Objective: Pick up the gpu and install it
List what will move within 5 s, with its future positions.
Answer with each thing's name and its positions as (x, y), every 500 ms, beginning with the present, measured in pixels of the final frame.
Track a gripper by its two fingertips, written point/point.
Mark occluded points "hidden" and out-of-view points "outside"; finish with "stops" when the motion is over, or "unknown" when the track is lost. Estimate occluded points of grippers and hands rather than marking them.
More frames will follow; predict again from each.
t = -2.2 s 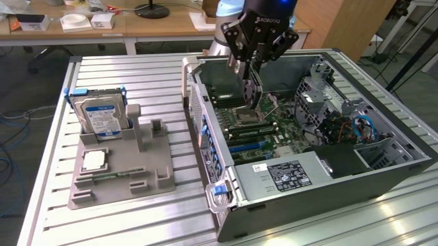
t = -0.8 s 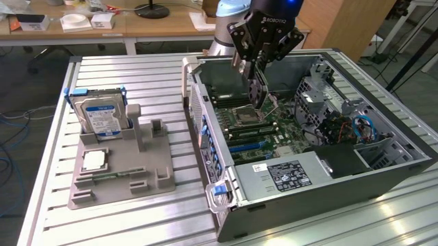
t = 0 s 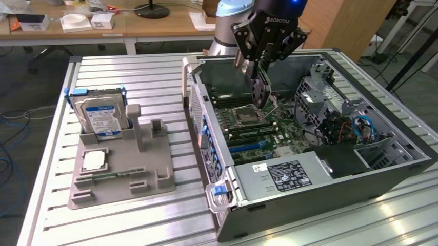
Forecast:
graphics card: (255, 80) (257, 80) (259, 80) (260, 79) (262, 79) (264, 79) (265, 79) (267, 79) (269, 79) (271, 78) (273, 78)
gripper: (259, 76)/(251, 76) (260, 76)/(253, 76) (262, 76)/(254, 76) (264, 76)/(256, 76) (265, 76)/(257, 76) (267, 76)/(259, 76) (268, 76)/(260, 76) (270, 76)/(263, 75) (272, 75)/(265, 75) (274, 75)/(267, 75) (276, 75)/(268, 75)

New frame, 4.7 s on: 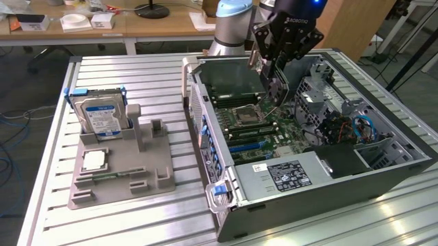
graphics card: (272, 78) (274, 78) (275, 78) (277, 78) (279, 78) (280, 78) (282, 77) (283, 77) (285, 77) stops
gripper: (275, 75)/(267, 75) (276, 75)/(269, 75) (278, 75)/(271, 75) (280, 75)/(272, 75) (282, 75)/(274, 75) (283, 74)/(276, 74) (285, 74)/(278, 74) (287, 74)/(280, 74) (288, 74)/(281, 74) (290, 74)/(283, 74) (292, 74)/(285, 74)

